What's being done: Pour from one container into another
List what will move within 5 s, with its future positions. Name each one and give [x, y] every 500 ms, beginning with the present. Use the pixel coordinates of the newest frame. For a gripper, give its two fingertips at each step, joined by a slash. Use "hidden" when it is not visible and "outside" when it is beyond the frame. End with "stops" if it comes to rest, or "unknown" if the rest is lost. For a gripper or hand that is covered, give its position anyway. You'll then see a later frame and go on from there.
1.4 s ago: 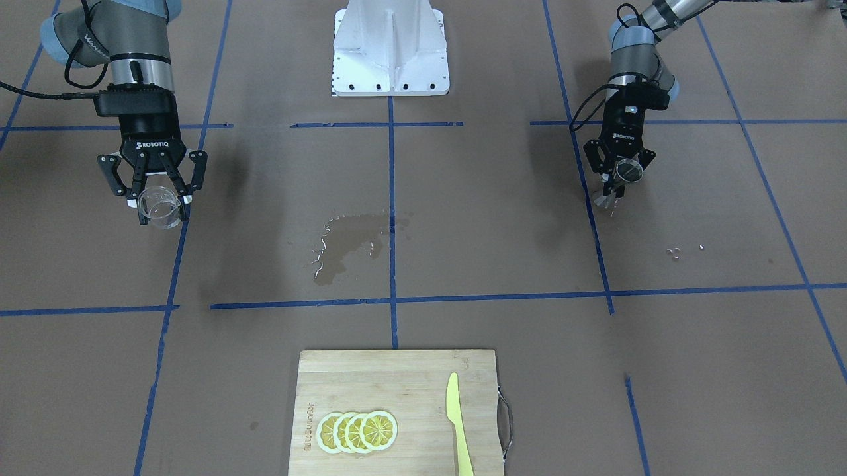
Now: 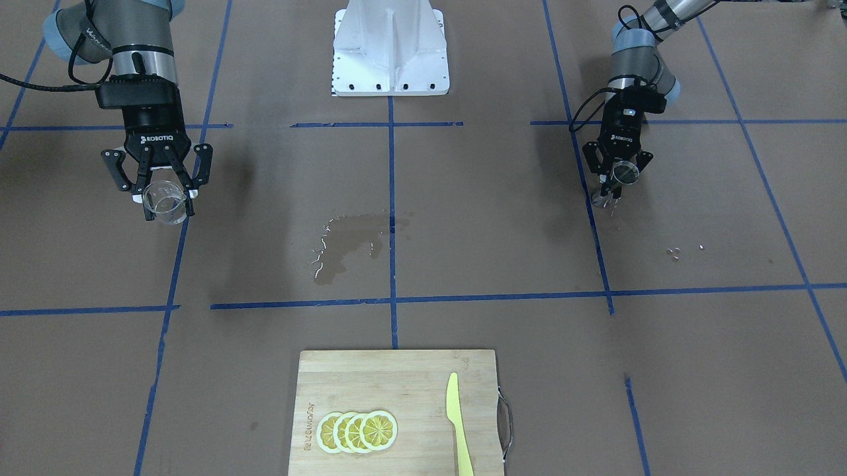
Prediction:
robot's left gripper: [614, 198]/[605, 196] [614, 198]/[603, 196] [619, 198]/[599, 194] [629, 192]/[593, 183] [639, 170]/[603, 155] [683, 153]/[647, 137] [755, 166]/[710, 151] [804, 193]/[754, 176] [794, 202]/[750, 181] stops
robot's right gripper: [191, 217]/[156, 220] [191, 215]/[157, 218] [192, 213]/[158, 217] [196, 213]/[161, 217] [196, 213]/[161, 217] [185, 220]/[151, 223] [172, 229]/[140, 230] [184, 222]/[155, 222] [183, 212]/[155, 213] stops

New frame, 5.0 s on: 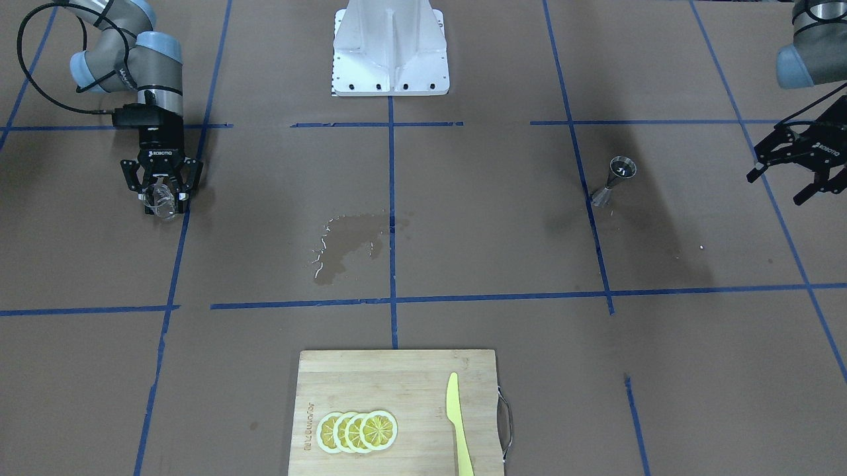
robot's left gripper: [793, 203]/[750, 182] [800, 206]/[755, 186] [801, 206]/[756, 186] [802, 206]/[756, 187] [803, 207]/[757, 188] [810, 210]/[762, 193] [810, 211]/[763, 195] [820, 211]/[770, 197] outside outside outside
robot's right gripper: [179, 212]/[154, 213] [183, 211]/[155, 212] [195, 203]/[149, 205] [191, 186]/[145, 189] [175, 155]/[130, 161] [146, 156]/[99, 161] [75, 173]/[26, 181] outside outside outside outside

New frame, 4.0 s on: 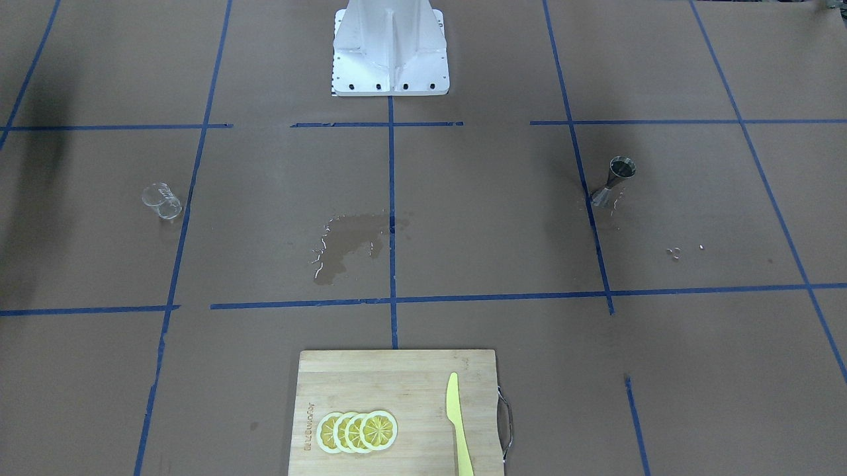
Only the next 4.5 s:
robot's left gripper: outside outside outside outside/[822, 156] outside/[838, 169] outside/[844, 161] outside/[845, 159] outside outside outside

